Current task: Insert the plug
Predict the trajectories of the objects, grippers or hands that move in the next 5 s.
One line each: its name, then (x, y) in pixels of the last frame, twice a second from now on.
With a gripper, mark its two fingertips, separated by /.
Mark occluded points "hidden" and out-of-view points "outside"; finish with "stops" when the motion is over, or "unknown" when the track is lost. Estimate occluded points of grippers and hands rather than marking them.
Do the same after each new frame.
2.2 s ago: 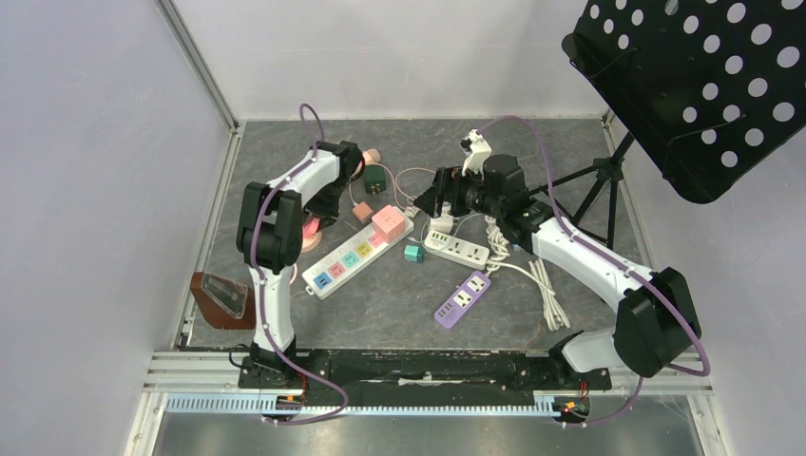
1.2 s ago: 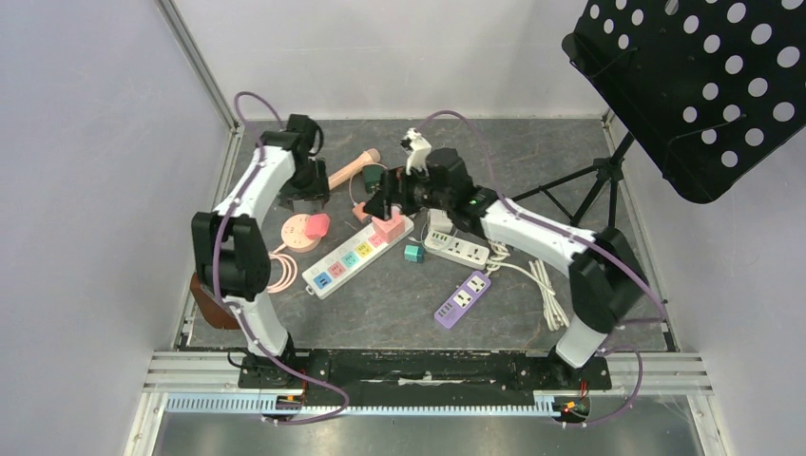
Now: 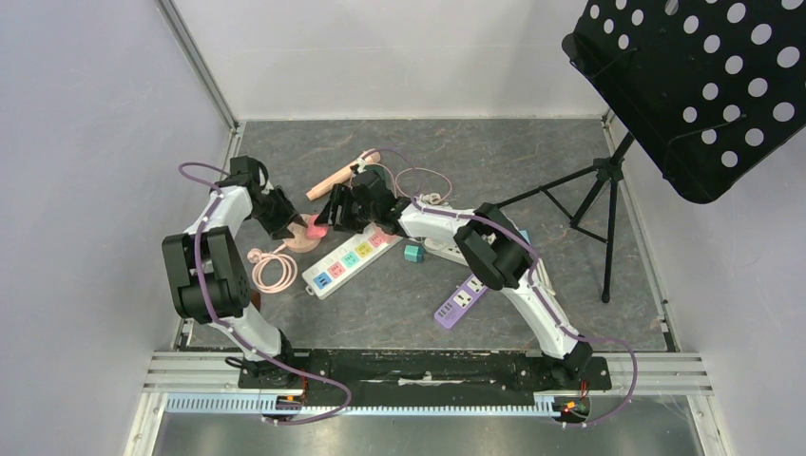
pink flat plug adapter: (316, 225) (315, 225) (315, 225) (314, 224) (314, 223) (315, 223) (317, 221) (318, 214) (329, 202) (354, 202) (375, 213)
round pink socket with cord: (300, 233) (300, 233) (300, 233) (300, 233) (300, 233) (299, 233) (297, 231) (296, 230) (296, 229) (311, 238) (345, 262)
white power strip with coloured sockets: (358, 254) (358, 254) (358, 254) (358, 254) (358, 254) (358, 254) (358, 254) (358, 254) (358, 254) (363, 259) (382, 271)
robot's left gripper: (294, 235)/(305, 225) (296, 235)/(306, 226) (299, 232)/(304, 229) (301, 232)/(306, 227) (302, 229)/(306, 225) (304, 226)/(305, 225) (303, 232)/(304, 231) (276, 231)/(290, 220) (268, 224)/(284, 211) (292, 230)/(306, 217) (334, 262)/(350, 249)
robot's right gripper: (316, 223)/(334, 228) (317, 223)/(321, 224) (318, 223)/(321, 225) (319, 222)/(322, 224) (319, 222)/(322, 223) (319, 221)/(322, 222) (321, 220)/(324, 221) (321, 217)/(324, 218) (322, 193)/(326, 194) (359, 202)/(363, 201) (377, 209)/(382, 208)

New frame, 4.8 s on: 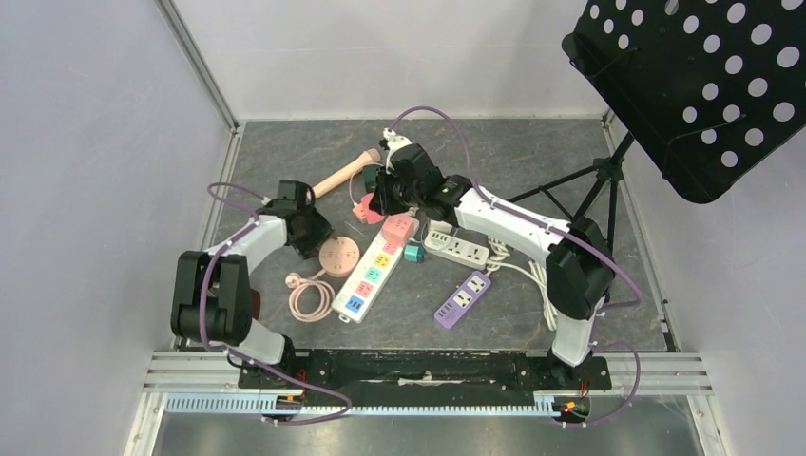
pink flat plug adapter: (370, 208) (387, 225) (379, 240) (376, 232) (374, 225) (374, 226) (374, 225) (376, 224) (376, 249) (373, 267) (375, 268)
round pink socket with cord: (339, 256) (359, 274) stops
white power strip with coloured sockets: (375, 268) (398, 276) stops
robot's left gripper: (320, 252)/(335, 239) (332, 267)/(347, 253) (332, 208)/(347, 196) (359, 208)/(363, 208) (368, 211)/(368, 211) (372, 215)/(372, 215) (372, 213)/(372, 213) (369, 201)/(372, 200) (329, 233)/(344, 220) (329, 274)/(341, 264) (330, 278)/(341, 268)
robot's right gripper: (372, 205)/(377, 204) (384, 222)/(388, 221) (379, 237)/(383, 235) (381, 220)/(383, 218) (374, 218)/(376, 217) (373, 227)/(379, 221) (364, 230)/(367, 226) (366, 227)/(368, 226) (361, 254)/(366, 253) (370, 269)/(375, 268) (372, 268)/(377, 268)

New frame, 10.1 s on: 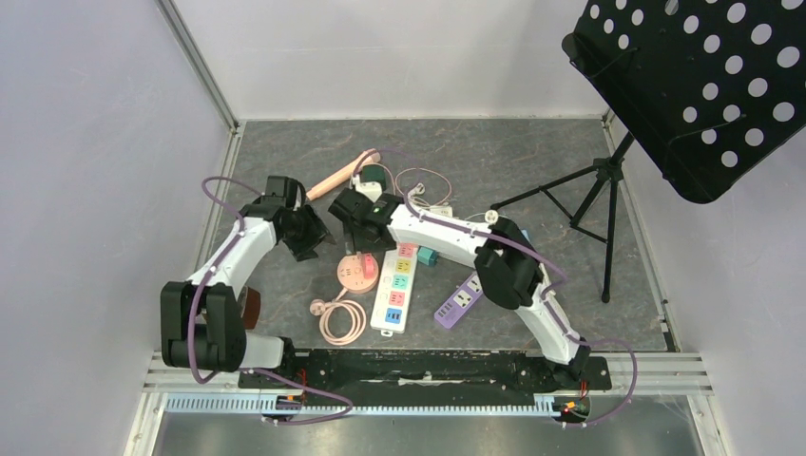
small salmon charger with cable: hidden (363, 212) (363, 212) (363, 211) (361, 203) (360, 193) (364, 196) (364, 196) (367, 200) hidden hidden
robot's left gripper: (318, 254)/(333, 242) (328, 231)/(343, 220) (348, 195)/(364, 188) (346, 188)/(354, 186) (352, 189)/(352, 189) (368, 166)/(368, 166) (371, 168)/(371, 168) (371, 170)/(371, 170) (360, 162)/(371, 169) (309, 181)/(329, 176) (285, 220)/(305, 211)
robot's right gripper: (357, 250)/(382, 247) (397, 204)/(424, 203) (418, 201)/(445, 199) (426, 200)/(452, 198) (406, 204)/(430, 199) (369, 213)/(385, 197) (365, 203)/(384, 179) (362, 205)/(371, 193) (365, 202)/(371, 196) (346, 213)/(355, 210) (347, 252)/(357, 249)

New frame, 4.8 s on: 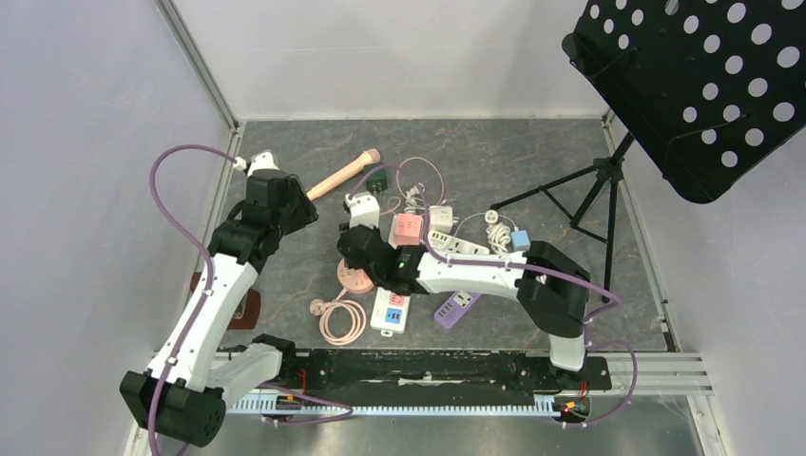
robot's left gripper: (293, 215)/(312, 207) (281, 237)/(300, 228) (276, 243)/(296, 234) (274, 244)/(294, 234) (273, 245)/(292, 235) stops
robot's right gripper: (346, 243)/(356, 240) (346, 261)/(355, 258) (343, 260)/(352, 257) stops

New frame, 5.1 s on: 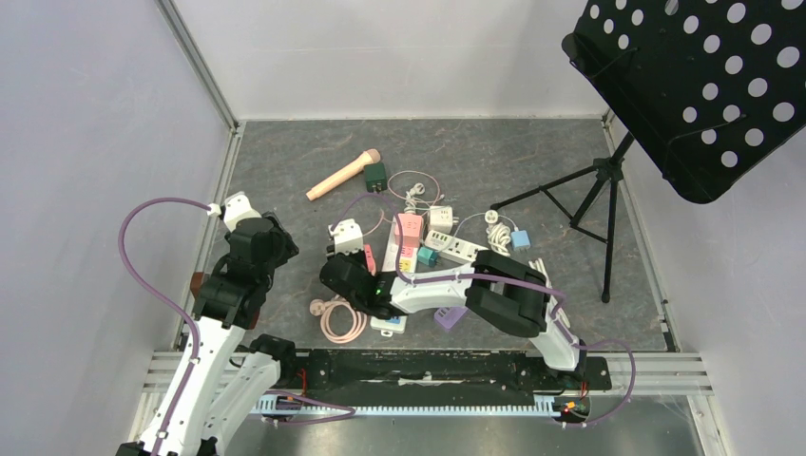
robot's left gripper: (268, 245)/(287, 235) (268, 246)/(287, 236) (267, 246)/(287, 235) (267, 246)/(286, 235) (266, 246)/(286, 235) (264, 246)/(284, 235) (264, 246)/(283, 235) (263, 246)/(283, 235) (262, 240)/(284, 228) (272, 240)/(294, 229) (297, 255)/(317, 246)
robot's right gripper: (339, 255)/(348, 252) (338, 255)/(348, 253) (339, 258)/(349, 257) (339, 259)/(349, 258) (337, 256)/(347, 254) (340, 260)/(350, 259) (340, 264)/(350, 262) (336, 263)/(351, 260) (332, 260)/(359, 250) (343, 253)/(370, 243) (361, 282)/(391, 263)

